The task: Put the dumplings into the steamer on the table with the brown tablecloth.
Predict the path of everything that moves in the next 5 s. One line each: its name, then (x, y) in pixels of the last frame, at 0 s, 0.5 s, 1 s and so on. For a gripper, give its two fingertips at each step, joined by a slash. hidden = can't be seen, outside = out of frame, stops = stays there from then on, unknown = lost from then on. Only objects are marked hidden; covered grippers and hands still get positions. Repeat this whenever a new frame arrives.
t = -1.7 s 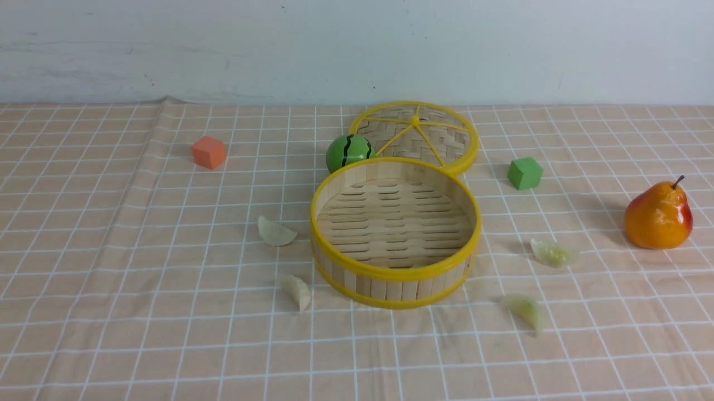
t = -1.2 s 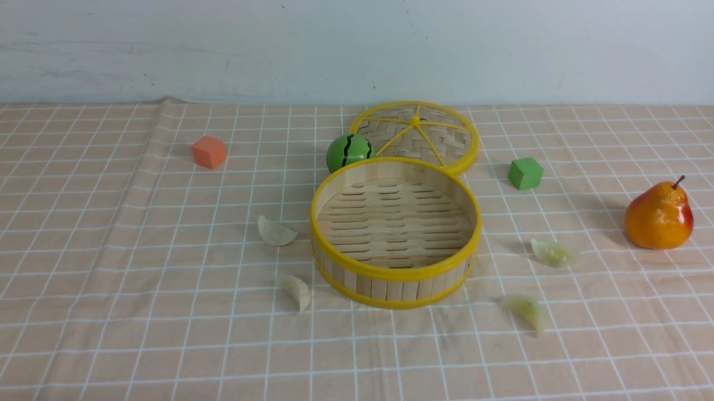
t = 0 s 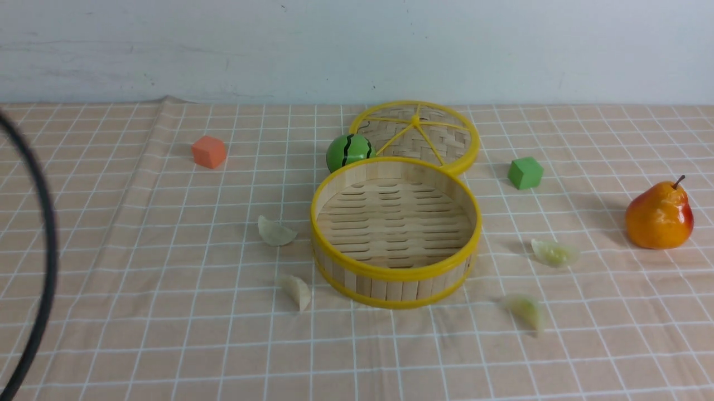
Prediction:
white dumpling: (274, 232) (274, 232) (274, 232) (275, 233) (276, 236) hidden hidden hidden (364, 209) hidden hidden
robot's left gripper: outside (212, 211)/(212, 211) (299, 205)/(317, 198) (267, 222)/(305, 203) (280, 208)/(301, 202) (364, 171)/(387, 172) (365, 186)/(402, 191) (303, 195)/(345, 202) (307, 287)/(338, 287) (312, 214)/(334, 213) (384, 234)/(405, 235)
robot's right gripper: outside (655, 349)/(657, 349) (632, 331)/(635, 330) (628, 322)/(631, 320) (625, 318)/(631, 316) (617, 322)/(624, 319) (604, 331)/(611, 329) (602, 331)/(610, 329) (599, 334)/(607, 331) (598, 334)/(608, 331) (594, 340)/(604, 337)

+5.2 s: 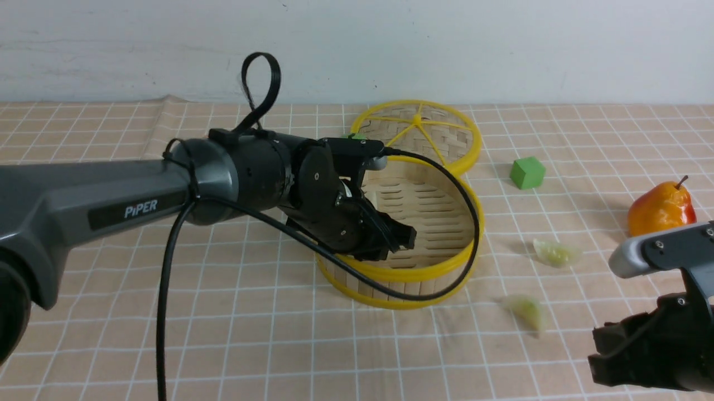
pale green dumpling: (552, 253) (552, 253) (552, 253) (552, 252) (551, 250) hidden (407, 196) stops
pale green dumpling: (525, 311) (525, 311) (525, 311) (525, 311) (525, 311) (525, 311) (525, 311) (530, 307) (513, 287) (430, 225) (421, 242)
robot's left gripper: (383, 239)/(404, 240) (359, 169)/(407, 177) (198, 218)/(201, 219) outside outside outside outside (27, 400)/(27, 400) (25, 400)/outside stops
robot's right gripper: (593, 340)/(604, 337) (602, 347)/(614, 344) (576, 252)/(605, 246) (527, 252)/(560, 235) (515, 233)/(534, 227) (393, 191)/(411, 182) (426, 152)/(460, 134) (517, 306)/(551, 290) (510, 274)/(525, 268) (418, 233)/(430, 225) (499, 64)/(541, 45)

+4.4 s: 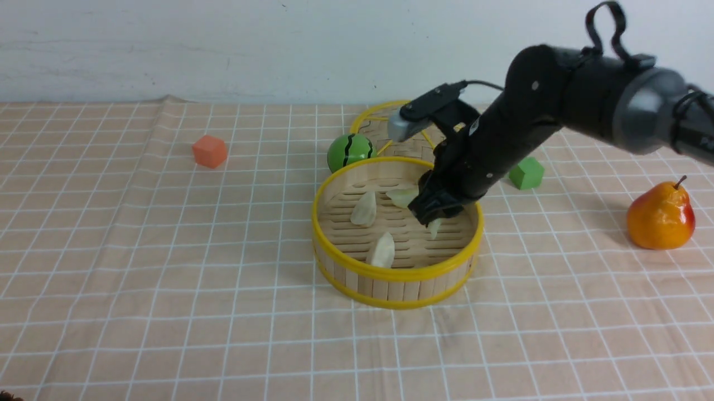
pale green dumpling: (432, 221) (421, 242) stops
robot's left gripper: (24, 399)/(28, 400) (22, 397)/(27, 400) (21, 397)/(28, 400) (19, 396)/(29, 400) (18, 396)/outside (17, 397)/outside (17, 397)/outside (16, 396)/outside outside outside outside
robot's right gripper: (419, 217)/(431, 209) (455, 136)/(495, 119) outside (700, 332)/(701, 332) outside outside outside stops

